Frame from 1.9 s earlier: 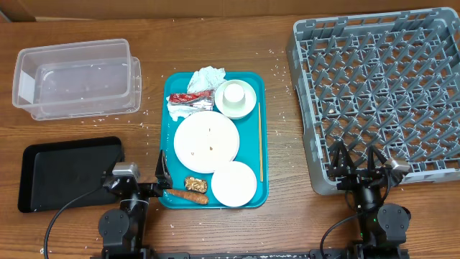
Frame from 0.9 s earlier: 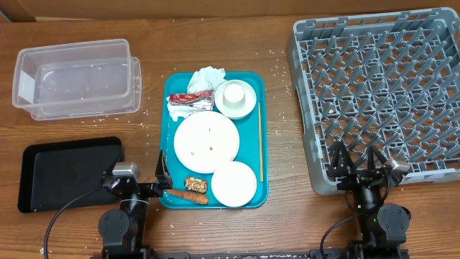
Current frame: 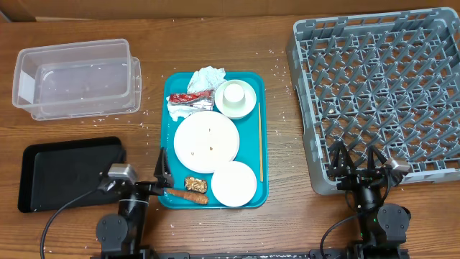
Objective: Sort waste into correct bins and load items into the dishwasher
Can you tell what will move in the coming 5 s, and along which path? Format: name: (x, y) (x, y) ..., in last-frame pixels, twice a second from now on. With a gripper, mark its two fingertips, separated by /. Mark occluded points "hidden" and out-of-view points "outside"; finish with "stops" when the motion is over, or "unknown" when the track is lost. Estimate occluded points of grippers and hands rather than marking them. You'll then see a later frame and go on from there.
red foil wrapper: (191, 99) (191, 99) (191, 99) (191, 99) (191, 99) (194, 100) (196, 97) (174, 75) (116, 62) (96, 80) (100, 81)
robot's left gripper: (125, 148)/(162, 148) (138, 139)/(167, 149) (154, 102)/(186, 105) (165, 66)/(199, 58) (175, 98)/(207, 86) (182, 109)/(198, 93) (189, 103)/(189, 103) (181, 65)/(182, 65) (77, 56)/(83, 44) (99, 77)/(117, 45) (165, 70)/(196, 53)

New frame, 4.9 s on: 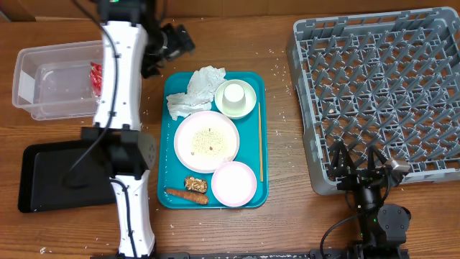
crumpled white napkin: (195, 93) (195, 93) (196, 92) (172, 67) (123, 46) (105, 64) (88, 81) stops
robot's left gripper: (161, 72)/(191, 53) (176, 84)/(202, 71) (193, 90)/(202, 87) (174, 57)/(174, 57) (84, 41)/(85, 41) (45, 78)/(64, 50) (89, 56)/(101, 35) (186, 51)/(213, 42) (205, 53)/(238, 52) (202, 61)/(241, 60) (173, 72)/(206, 63)

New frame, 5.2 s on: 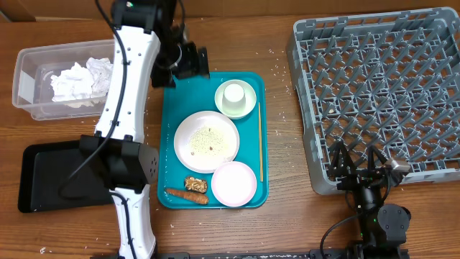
robot's left gripper: (176, 89)/(208, 80) (154, 125)/(192, 117) (157, 142)/(187, 136) (157, 148)/(186, 143) (149, 108)/(181, 100) (148, 107)/(183, 97) (139, 104)/(172, 87) (201, 82)/(235, 78) (217, 88)/(249, 90) (149, 67)/(182, 51) (104, 83)/(133, 60)
robot's right gripper: (339, 142)/(370, 146) (339, 142)/(370, 146) (339, 142)/(370, 146) (339, 142)/(370, 146) (336, 142)/(361, 146) (378, 142)/(376, 132) (348, 50)/(375, 60) (307, 47)/(338, 61) (313, 66)/(346, 80) (289, 47)/(320, 59) (223, 85)/(257, 86)

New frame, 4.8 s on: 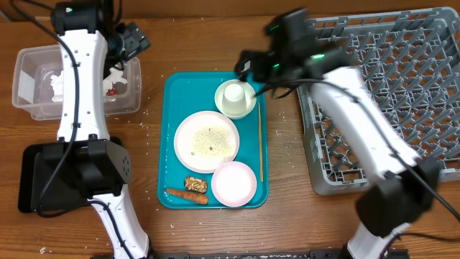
small white cup: (234, 96) hidden hidden hidden (373, 53) (387, 70) (402, 88) stops
robot's left gripper: (111, 74)/(141, 51) (101, 85)/(131, 62) (101, 84)/(131, 61) (99, 84)/(130, 61) (99, 85)/(130, 62) (99, 84)/(129, 61) (99, 82)/(129, 60) (99, 85)/(129, 63) (99, 86)/(130, 63) (99, 86)/(130, 64) (128, 78)/(160, 62)
robot's right gripper: (233, 76)/(266, 79) (220, 89)/(253, 89) (219, 94)/(249, 94) (225, 88)/(245, 87) (304, 31)/(326, 39) (409, 69)/(425, 85) (391, 70)/(413, 93) (418, 64)/(418, 65) (397, 87)/(397, 87) (416, 86)/(416, 86) (363, 31)/(389, 57)

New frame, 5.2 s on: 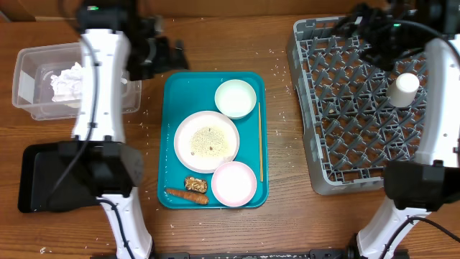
white bowl: (235, 99) (235, 99) (235, 99) (235, 99) (235, 100) (234, 101) (234, 98) (296, 52) (353, 30) (336, 40) (353, 47)
robot's left gripper: (159, 76)/(193, 68) (181, 78)/(217, 76) (137, 74)/(173, 60) (67, 95)/(102, 69) (66, 94)/(102, 70) (66, 93)/(102, 69) (66, 93)/(102, 69) (66, 93)/(102, 69) (64, 87)/(101, 63) stops
robot's right gripper: (327, 34)/(355, 55) (318, 47)/(349, 66) (279, 41)/(310, 56) (201, 78)/(231, 79) (209, 93)/(229, 94) (212, 104)/(223, 104) (220, 100)/(220, 100) (267, 38)/(267, 38) (345, 11)/(345, 11) (333, 23)/(333, 23) (354, 27)/(355, 29)

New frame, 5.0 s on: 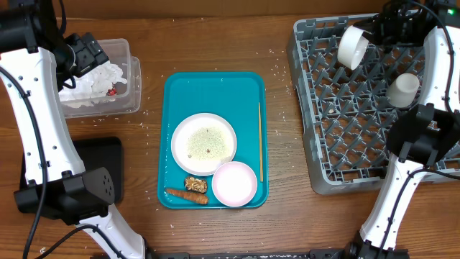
white bowl: (353, 47) (351, 49) (349, 50) (353, 50) (356, 52) (367, 78) stops
robot's right gripper: (354, 27)/(355, 29) (363, 25)/(363, 26) (356, 22)/(356, 24) (356, 33)/(357, 35) (369, 39)/(369, 42) (414, 42)/(419, 55) (300, 27)/(332, 46) (204, 157)/(244, 152) (203, 186)/(229, 180) (213, 186)/(232, 182) (211, 190)/(225, 186)

